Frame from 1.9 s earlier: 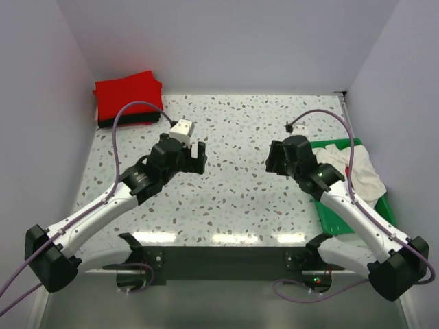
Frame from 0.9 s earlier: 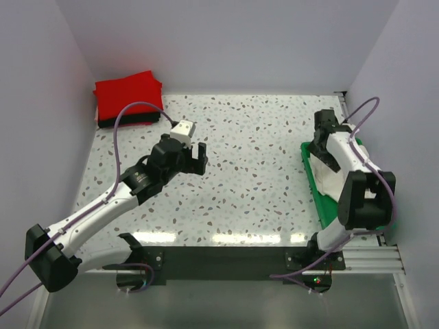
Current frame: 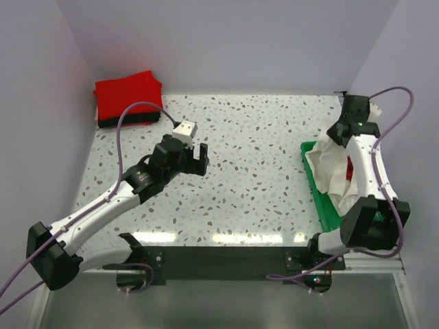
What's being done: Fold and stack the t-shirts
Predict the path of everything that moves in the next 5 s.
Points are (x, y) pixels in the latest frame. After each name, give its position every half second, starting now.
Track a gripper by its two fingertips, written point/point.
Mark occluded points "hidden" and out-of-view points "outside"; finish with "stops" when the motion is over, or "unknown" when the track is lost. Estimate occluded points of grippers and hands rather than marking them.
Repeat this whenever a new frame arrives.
white t-shirt with red print: (340, 171) (276, 91) (193, 158) (192, 159) (192, 159) (192, 159) (205, 146) (209, 153) (208, 157) (207, 157) (210, 153)
robot's left gripper: (185, 154)/(208, 159) (180, 153)/(204, 157) (158, 157)/(181, 152) (151, 182)/(168, 172) (143, 205)/(156, 190) (141, 202)/(147, 193) (141, 185)/(141, 185) (125, 165)/(125, 165) (122, 167)/(122, 167) (125, 166)/(125, 166) (128, 165)/(128, 165)
robot's right gripper: (334, 136)/(334, 136) (267, 66)/(267, 66) (233, 174)/(250, 173) (224, 172)/(240, 173) (219, 173)/(233, 175) (220, 178)/(231, 179) (245, 157)/(245, 157) (262, 139)/(270, 142) (241, 168)/(254, 170) (241, 173)/(254, 175) (259, 163)/(259, 163)

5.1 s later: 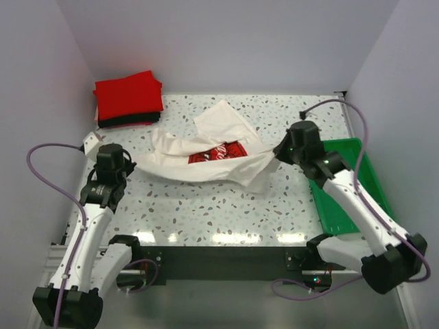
white t-shirt with red print: (211, 152) (204, 146) (219, 164) (210, 113) (206, 78) (223, 143) (225, 152) stops
robot's left gripper: (126, 160)/(126, 160) (85, 113)/(85, 113) (84, 88)/(84, 88) (113, 23)/(113, 23) (97, 50)/(97, 50) (137, 171)/(137, 171) (128, 177)/(128, 176) (132, 178)/(132, 178) (136, 175)/(137, 174) (131, 178)/(134, 174) (134, 189)/(136, 185)
robot's right gripper: (274, 150)/(275, 150) (324, 111)/(324, 111) (331, 93)/(331, 93) (278, 30)/(279, 30) (296, 69)/(296, 69) (281, 171)/(287, 174) (283, 186)/(301, 194) (283, 158)/(297, 165) (296, 155)/(309, 164) (297, 158)/(311, 168) (275, 190)/(289, 196)

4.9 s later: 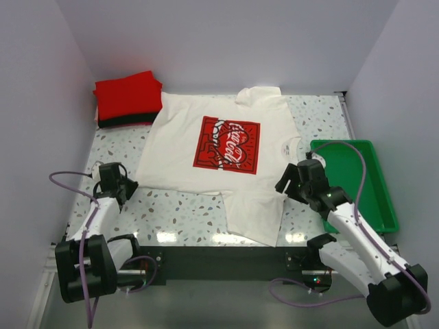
robot's left gripper: (133, 188)/(136, 184) (134, 188)/(137, 184) (136, 184)/(136, 183) (135, 181)/(135, 181) (128, 185)/(128, 185) (128, 185)/(128, 185) (138, 166)/(138, 166) (139, 157)/(139, 157) (139, 154)/(139, 154) (140, 149)/(140, 149) (142, 146)/(142, 146)
robot's right gripper: (276, 185)/(291, 192) (267, 212)/(283, 216) (266, 227)/(283, 228) (272, 225)/(272, 225) (279, 225)/(279, 225) (280, 217)/(280, 217) (275, 187)/(275, 187) (277, 172)/(277, 172) (281, 164)/(281, 164) (286, 161)/(286, 161) (289, 162)/(289, 162)

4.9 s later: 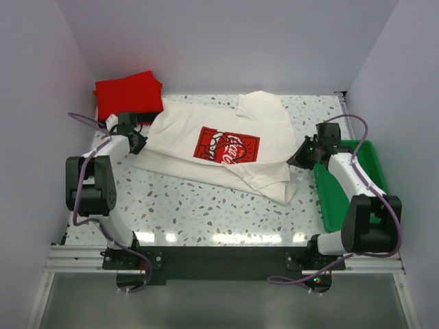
robot's left gripper: (142, 146)/(142, 146) (144, 142)/(144, 142) (145, 143)/(148, 139) (141, 171)/(148, 160) (142, 173)/(148, 162) (141, 170)/(146, 162) (143, 167)/(143, 167) stops
robot's right gripper: (288, 161)/(288, 161) (291, 162)/(291, 162) (288, 166)/(288, 166) (278, 156)/(288, 163) (263, 177)/(274, 182) (260, 179)/(269, 184) (262, 178)/(264, 179) (261, 171)/(265, 173) (263, 173)/(269, 176) (265, 168)/(265, 168) (255, 141)/(260, 143)

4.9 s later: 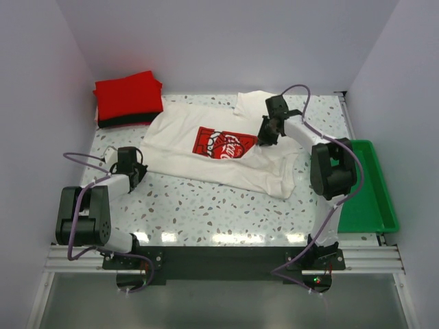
robot's left gripper: (143, 171)/(143, 171) (144, 165)/(149, 158) (206, 146)/(212, 144) (233, 152)/(240, 152) (230, 152)/(238, 152) (229, 152)/(237, 152) (225, 156)/(233, 156) (224, 154)/(231, 155) (221, 154)/(229, 155) stops
robot's right gripper: (257, 144)/(259, 145) (259, 139)/(270, 144) (274, 161)/(284, 164) (266, 157)/(279, 157) (270, 160)/(281, 160) (287, 146)/(291, 147) (284, 145)/(291, 147) (260, 151)/(271, 153) (249, 153)/(260, 156) (247, 146)/(254, 150) (242, 138)/(248, 143)

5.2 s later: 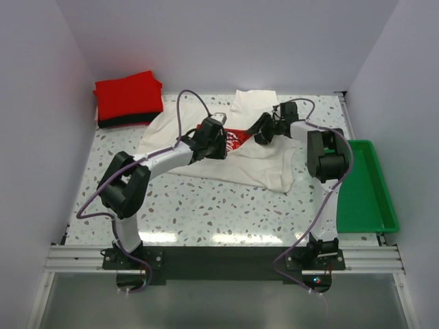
robot's left gripper: (219, 153)/(227, 153) (219, 156)/(227, 156) (219, 162)/(225, 162) stops
robot's right gripper: (245, 134)/(249, 139) (246, 126)/(251, 133) (251, 126)/(257, 133) (252, 134)/(262, 140) (252, 127)/(262, 132) (254, 124)/(264, 128) (251, 138)/(259, 140) (255, 135)/(261, 136) (256, 139)/(258, 139) (252, 133)/(253, 133) (245, 127)/(253, 128)

